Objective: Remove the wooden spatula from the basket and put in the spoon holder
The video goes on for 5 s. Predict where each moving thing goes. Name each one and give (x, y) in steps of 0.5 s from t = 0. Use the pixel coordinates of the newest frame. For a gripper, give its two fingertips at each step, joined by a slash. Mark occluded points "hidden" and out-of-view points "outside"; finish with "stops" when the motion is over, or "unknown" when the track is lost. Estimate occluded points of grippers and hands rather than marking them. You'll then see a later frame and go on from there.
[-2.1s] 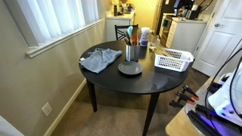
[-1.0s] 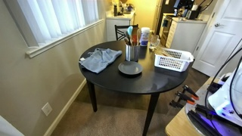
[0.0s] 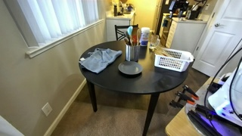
gripper: (179, 18)/(171, 18) (168, 21)/(159, 21) (167, 28)/(157, 28) (168, 30)/(158, 31) (167, 31)/(157, 32) (163, 37)/(153, 39) (164, 44)/(153, 47) (164, 47)/(153, 50) (166, 47)/(155, 50) (169, 47)/(158, 51) (167, 48)/(160, 51)

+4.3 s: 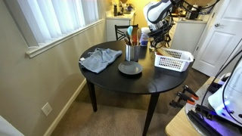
wooden spatula: (169, 56) (169, 55) (170, 55) (171, 49) (173, 42) (172, 36) (159, 31) (146, 27) (139, 28) (139, 33) (138, 38)
gripper: (168, 47)/(158, 51) (168, 47)/(159, 51) (166, 49)/(162, 51) (169, 45)/(168, 46) (171, 32)/(170, 33) (167, 26)/(166, 27) (159, 15)/(158, 15) (147, 6)/(146, 6) (140, 16)/(138, 16) (140, 24)/(139, 24) (143, 25)/(138, 25)

